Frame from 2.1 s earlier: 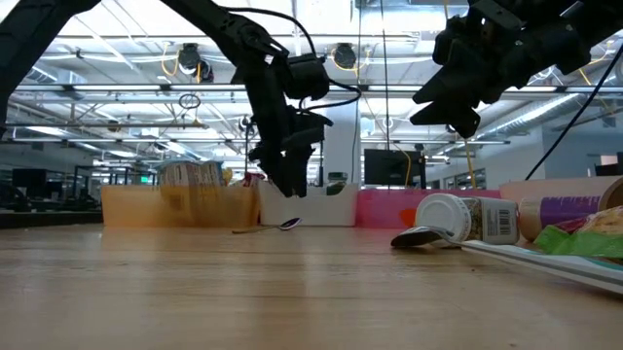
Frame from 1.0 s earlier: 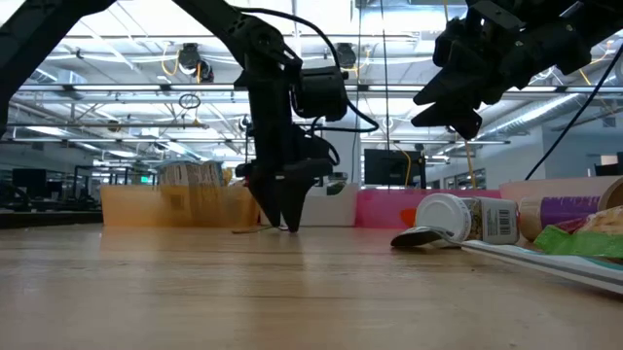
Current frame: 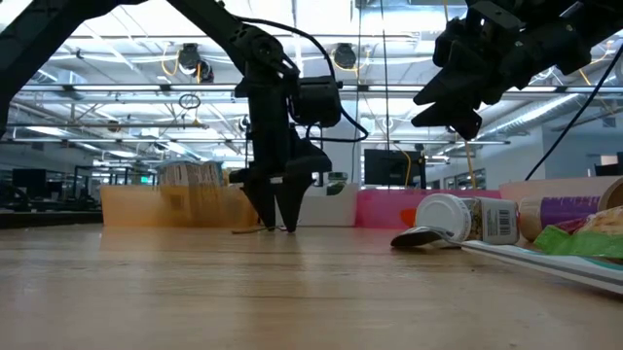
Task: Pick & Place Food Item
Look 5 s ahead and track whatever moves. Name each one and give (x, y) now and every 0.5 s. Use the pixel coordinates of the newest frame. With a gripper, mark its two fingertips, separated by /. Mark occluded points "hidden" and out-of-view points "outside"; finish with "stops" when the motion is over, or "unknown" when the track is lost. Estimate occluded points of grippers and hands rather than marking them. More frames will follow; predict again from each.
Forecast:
iridescent metal spoon: (272, 227) (274, 227) (277, 227) (291, 218) (335, 157) (380, 78) (400, 47) (405, 41) (409, 35) (413, 39) (419, 47)
robot's left gripper: (269, 236)/(288, 237) (262, 244)/(277, 246) (269, 246)/(270, 246) (292, 221)/(293, 221) (333, 165)/(334, 165) (381, 69)/(381, 69) (401, 43)/(401, 43) (413, 28)/(413, 27) (414, 27)/(414, 26) (408, 34)/(412, 29) (402, 42)/(411, 23)
robot's right gripper: (414, 103)/(413, 122) (415, 106)/(414, 125) (416, 106)/(414, 125) (416, 106)/(414, 125) (412, 99)/(410, 118) (395, 84)/(398, 102) (388, 66)/(393, 83) (387, 45)/(392, 63) (389, 52)/(391, 58) (390, 55)/(390, 55) (400, 67)/(400, 67)

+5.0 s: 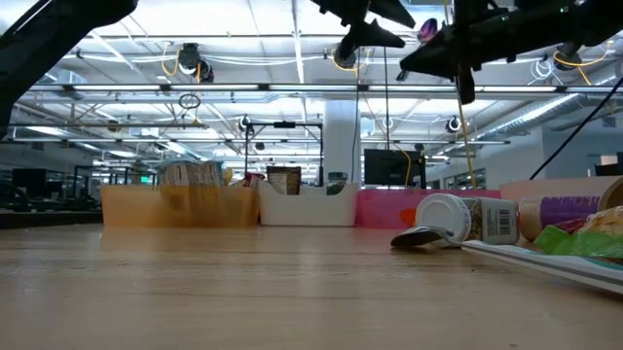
iridescent metal spoon: (419, 47) (407, 74) (396, 101) (390, 130) (400, 167) (407, 190) (406, 195) (406, 198) hidden hidden hidden
robot's left gripper: (402, 42)/(411, 23) (361, 16)/outside outside outside outside outside outside outside outside outside outside
robot's right gripper: (400, 67)/(400, 67) (407, 103)/(407, 103) (395, 110)/(395, 110) (393, 150)/(393, 150) (422, 194)/(422, 194) (427, 203)/(427, 203) (423, 205)/(423, 205) (428, 211)/(428, 211) (426, 211)/(426, 211) (421, 199)/(425, 199) (397, 120)/(404, 130)

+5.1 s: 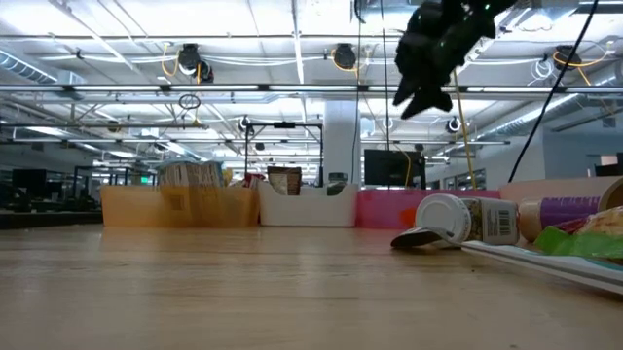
orange ramen packet: (459, 222) (459, 222) (459, 222) (459, 222) (459, 222) (459, 222) (459, 222) (459, 222) (459, 222) (430, 200) (367, 126)
robot's left gripper: outside outside outside outside (364, 55)/(370, 21) (394, 89)/(404, 59) outside outside outside outside outside
robot's right gripper: (394, 105)/(402, 117) (363, 37)/(364, 60) outside/(359, 21) outside (420, 40)/(414, 67) (475, 85)/(464, 109) (444, 151)/(440, 155) (440, 201)/(436, 198) (446, 215)/(444, 211) (424, 191)/(424, 191) (353, 95)/(353, 95)

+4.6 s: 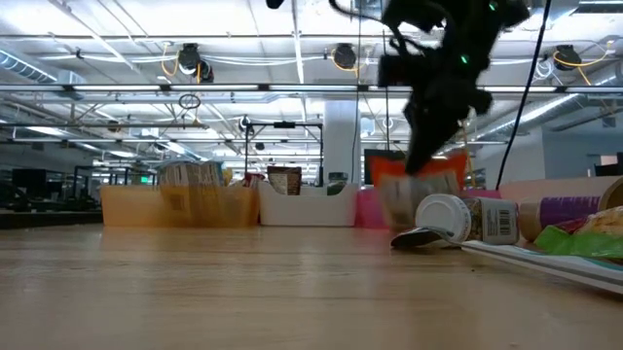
orange ramen packet: (420, 193) (353, 110) (325, 62) (321, 50) (323, 49) (326, 52) (327, 50) (322, 48) (295, 42) (226, 48) (192, 71)
robot's left gripper: outside outside outside (319, 2)/outside outside (308, 30)/(311, 4) (308, 23)/(310, 12) (309, 14)/(309, 14) (292, 0)/outside (225, 15)/(225, 15) (185, 34)/(186, 34)
robot's right gripper: (410, 174)/(410, 174) (349, 78)/(349, 78) (327, 23)/(327, 23) (319, 6)/(319, 6) (323, 15)/(323, 15) (324, 11)/(324, 11) (321, 8)/(321, 8) (322, 8)/(322, 8) outside/(324, 10) outside/(342, 7) (341, 18)/(340, 42)

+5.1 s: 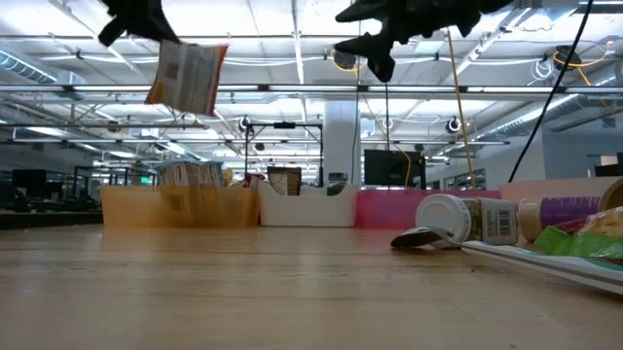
orange ramen packet: (187, 77) (158, 122) (160, 146) (163, 167) (163, 180) (162, 189) (161, 198) (159, 201) stops
robot's left gripper: (183, 48)/(183, 47) (163, 93)/(163, 93) (165, 119)/(165, 119) (163, 138)/(163, 137) (179, 160)/(180, 160) (176, 171)/(180, 170) (185, 178)/(198, 169) (225, 109)/(233, 88) outside outside outside
robot's right gripper: (338, 20)/(336, 45) (342, 14)/(338, 44) (339, 29)/(337, 57) (338, 39)/(338, 65) (338, 48)/(338, 72) (338, 51)/(339, 75) (338, 50)/(339, 74) (339, 46)/(339, 70) (339, 7)/(335, 34) outside outside

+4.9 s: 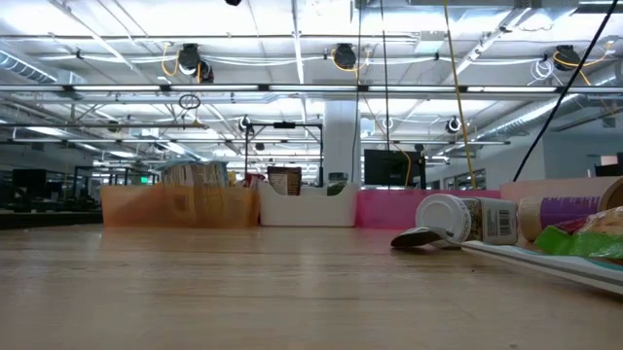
spice jar with white lid: (467, 221) (467, 221) (467, 221) (467, 221) (467, 221) (469, 221) (456, 193) hidden hidden hidden hidden
robot's right gripper: outside outside/(484, 26) (536, 117)/(468, 135) (500, 171)/(439, 181) (521, 214)/(463, 215) (528, 236)/(472, 233) (504, 227)/(470, 226) (387, 55)/(378, 67) outside outside outside

